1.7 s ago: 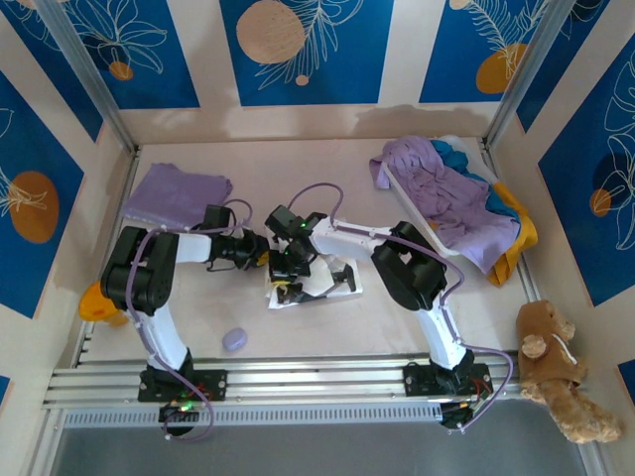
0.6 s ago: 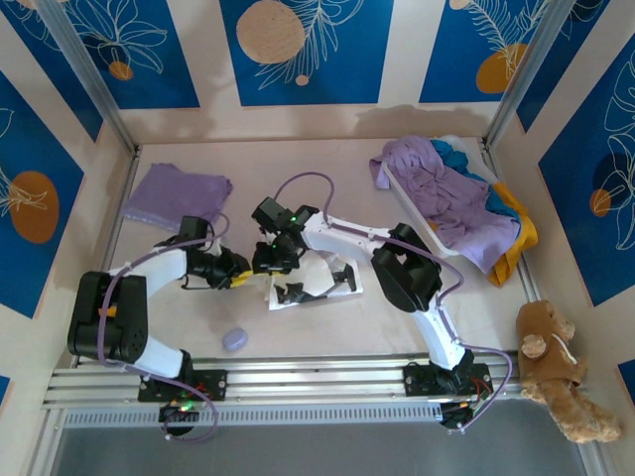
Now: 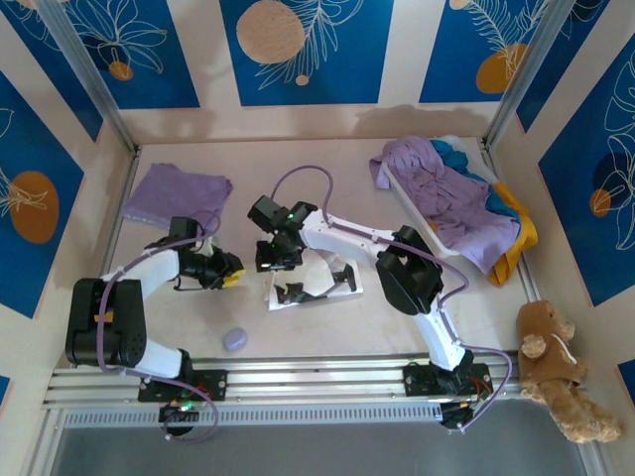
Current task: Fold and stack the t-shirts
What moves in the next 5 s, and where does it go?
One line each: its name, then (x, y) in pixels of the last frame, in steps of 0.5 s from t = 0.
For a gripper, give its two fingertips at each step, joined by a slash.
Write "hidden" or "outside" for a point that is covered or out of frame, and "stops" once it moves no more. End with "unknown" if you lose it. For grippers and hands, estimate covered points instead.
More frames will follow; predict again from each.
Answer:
white t-shirt with black print: (312, 265) (312, 265) (312, 265) (312, 265) (312, 265) (312, 265) (308, 260) (298, 247) (280, 233) (261, 211) (245, 184)
robot's left gripper: (238, 278)/(244, 271) (235, 279)/(241, 273) (234, 280)/(240, 273) (233, 280)/(239, 274) (250, 274)/(262, 266) (262, 273)/(278, 267) (270, 276)/(278, 275) (269, 249)/(270, 249) (249, 216)/(249, 217) (236, 186)/(237, 187) (224, 160)/(225, 160)
robot's right gripper: (264, 269)/(277, 269) (261, 275)/(278, 273) (255, 276)/(273, 274) (251, 274)/(267, 274) (291, 242)/(309, 243) (336, 255)/(353, 259) (350, 257)/(367, 261) (361, 262)/(380, 267) (361, 260)/(386, 267) stops

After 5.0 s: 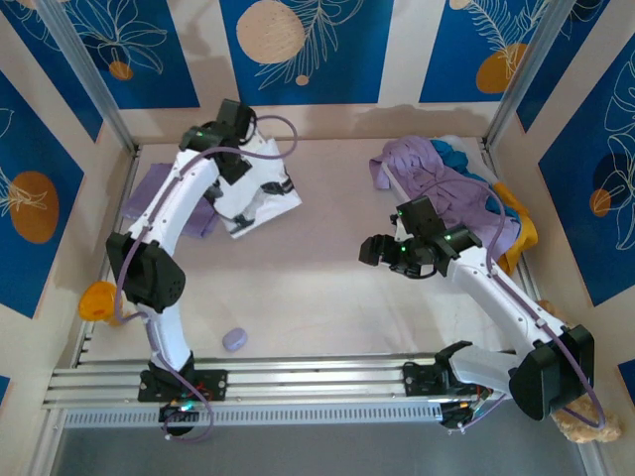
white t-shirt with black print: (246, 184) (229, 178) (215, 173) (207, 177) (199, 177) (195, 180) (194, 181) (193, 177) (190, 175) stops
robot's left gripper: (226, 162)/(227, 163) (209, 153)/(210, 154) (194, 156)/(195, 157) (187, 162)/(188, 163) (176, 163)/(177, 163) (172, 166)/(173, 166) (174, 167)/(175, 168) (175, 164)/(176, 164) stops
robot's right gripper: (365, 257)/(390, 265) (366, 256)/(392, 263) (365, 252)/(391, 260) (364, 252)/(390, 259) (362, 253)/(388, 260) (361, 249)/(387, 256) (359, 248)/(385, 255) (351, 253)/(378, 259) stops

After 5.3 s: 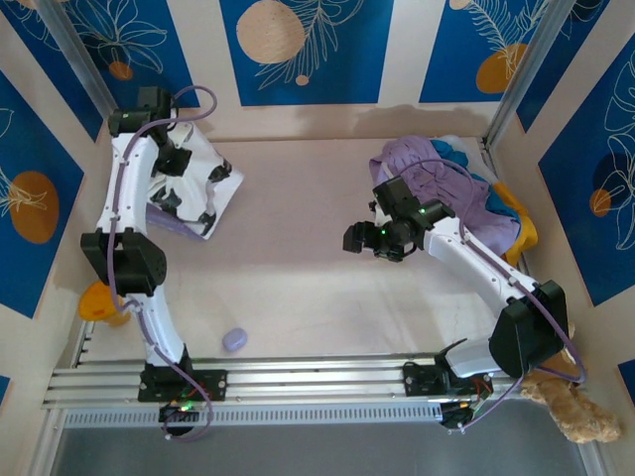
white t-shirt with black print: (189, 180) (185, 175) (183, 176) (181, 179) (180, 182) (179, 185) stops
robot's left gripper: (172, 169)/(173, 170) (169, 164)/(170, 164) (164, 161)/(165, 161) (167, 164)/(168, 164) (167, 165)/(168, 166) (147, 170)/(147, 170) (149, 185)/(155, 187) (129, 179)/(162, 190) (162, 206)/(194, 196) (193, 230)/(215, 210) (202, 228)/(219, 207)
robot's right gripper: (349, 248)/(375, 253) (348, 246)/(374, 251) (348, 246)/(374, 251) (349, 246)/(375, 251) (351, 244)/(378, 249) (348, 239)/(375, 244) (344, 238)/(371, 243) (342, 237)/(370, 241) (349, 246)/(376, 251) (361, 253)/(388, 258) (362, 251)/(390, 257)

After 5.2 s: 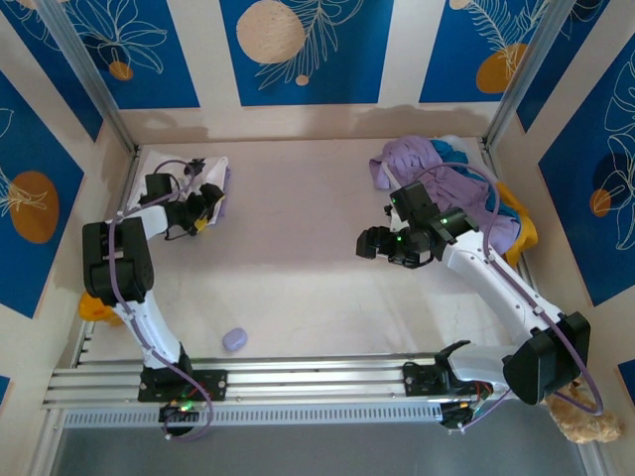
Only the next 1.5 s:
white laundry basket with clothes: (450, 203) (450, 203) (452, 200) (455, 190)
robot's left gripper: (209, 220)/(224, 198) (197, 211)/(218, 194) (179, 223)/(210, 221) (179, 224)/(211, 222)
robot's right gripper: (362, 251)/(390, 257) (374, 240)/(409, 248) (405, 248)/(439, 248) (405, 228)/(438, 228)

